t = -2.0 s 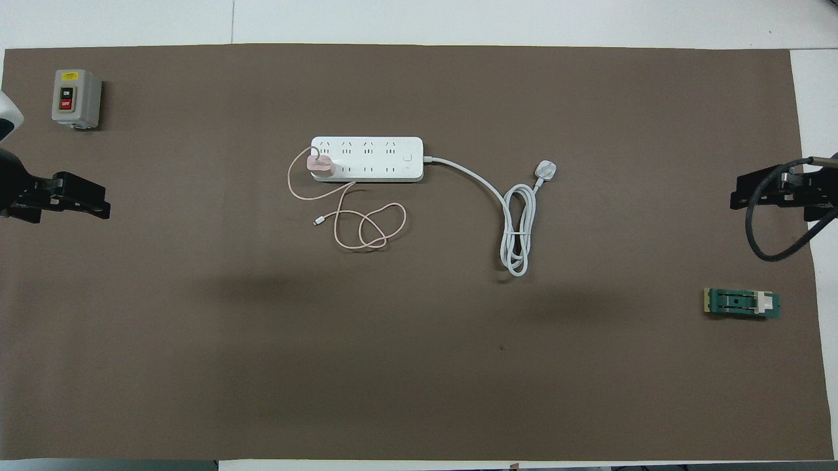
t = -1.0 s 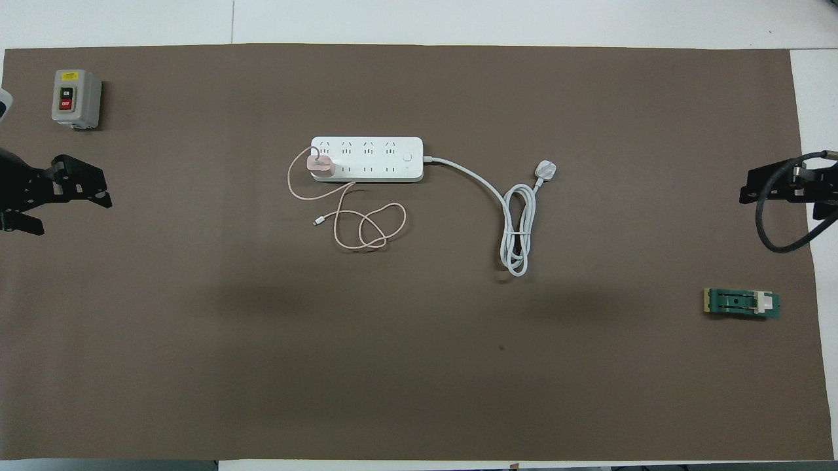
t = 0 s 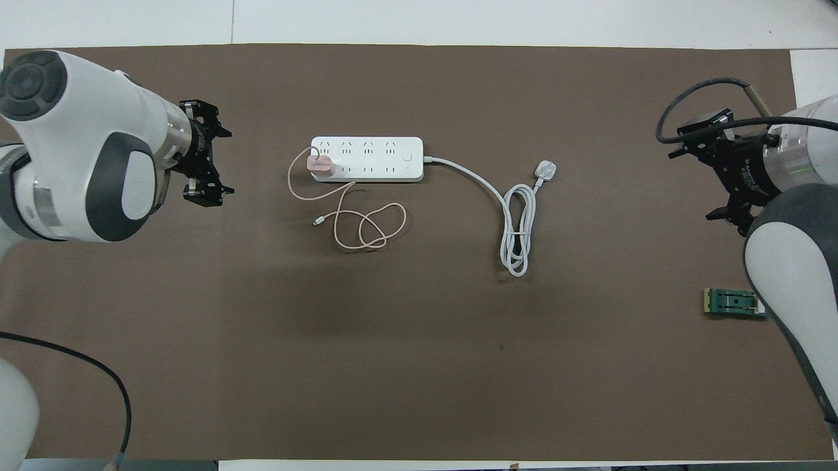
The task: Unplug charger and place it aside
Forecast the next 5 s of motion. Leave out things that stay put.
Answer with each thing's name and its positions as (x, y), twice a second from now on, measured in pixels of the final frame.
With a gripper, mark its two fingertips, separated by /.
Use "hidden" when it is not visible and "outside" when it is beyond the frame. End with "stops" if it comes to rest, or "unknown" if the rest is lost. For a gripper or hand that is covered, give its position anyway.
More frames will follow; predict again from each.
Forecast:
robot's left gripper: (229, 136)/(233, 187) (262, 122)/(275, 166) (290, 122)/(303, 166) (308, 136)/(319, 180) (313, 141)/(323, 184) (319, 157)/(323, 176) stops
robot's right gripper: (709, 212)/(675, 156) (659, 184)/(635, 125) (568, 160)/(558, 105) (498, 149)/(496, 97) (450, 144)/(449, 93) (438, 157)/(436, 109) (419, 164)/(416, 119) (408, 169)/(404, 124) (401, 173)/(396, 128) stops

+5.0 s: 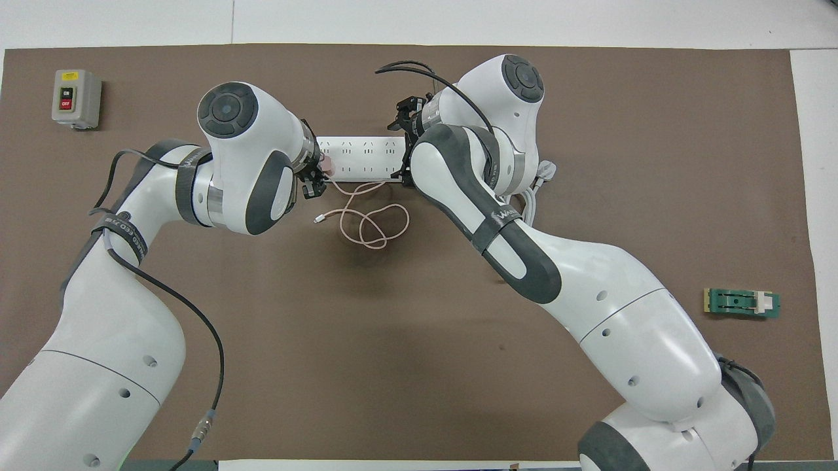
robot's left gripper: (319, 159)/(323, 175) (319, 159)/(323, 175) (319, 159)/(323, 175) (319, 159)/(323, 175) (319, 159)/(323, 175) (319, 159)/(323, 175) (319, 159)/(322, 175) (302, 157)/(305, 173) (268, 166)/(268, 166) (271, 167)/(271, 167) (283, 157)/(285, 174)

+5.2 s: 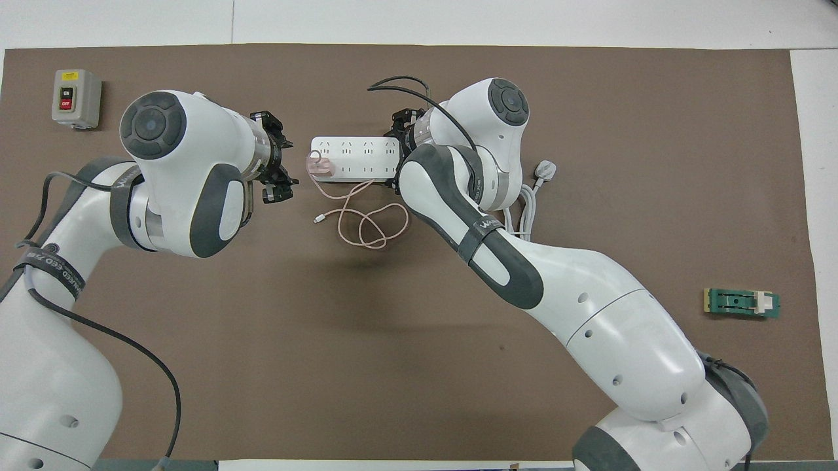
pink charger with cable: (321, 165) (321, 165) (321, 165) (321, 165) (321, 165) (321, 165) (295, 160) (229, 167) (161, 193) (144, 229) (148, 255)
robot's left gripper: (287, 147)/(292, 178) (309, 148)/(315, 195) (318, 152)/(323, 195) (322, 158)/(325, 184) (322, 160)/(323, 176) (322, 160)/(323, 176) (301, 152)/(302, 169) (238, 156)/(238, 173) (146, 198)/(138, 213) (136, 224)/(122, 234) (143, 217)/(104, 241)
robot's right gripper: (389, 180)/(387, 138) (389, 180)/(387, 138) (389, 180)/(387, 138) (389, 180)/(387, 137) (389, 179)/(387, 137) (389, 179)/(387, 137) (389, 180)/(387, 137) (389, 179)/(387, 136) (397, 165)/(395, 119) (439, 150)/(434, 99) (547, 151)/(519, 100)

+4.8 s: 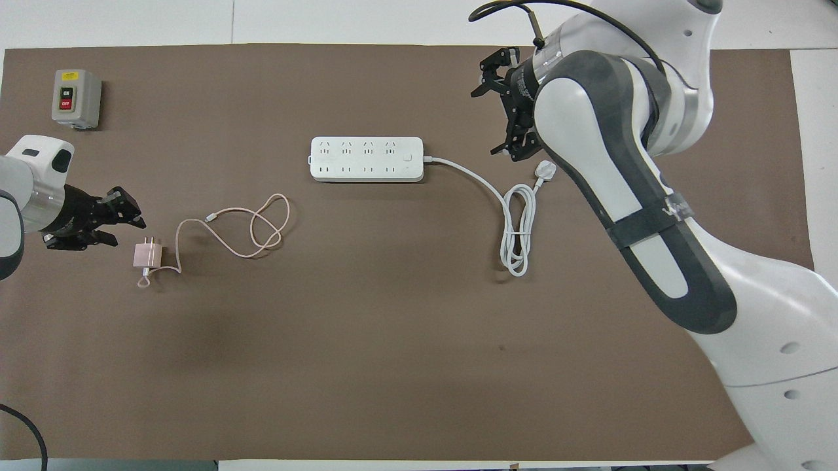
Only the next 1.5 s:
robot's left gripper: (138, 223)/(115, 239) (139, 210)/(93, 236) (120, 206)/(65, 228) (85, 220)/(21, 238)
robot's right gripper: (494, 148)/(477, 96) (628, 158)/(584, 115) (746, 182)/(680, 165) (776, 209)/(708, 202)

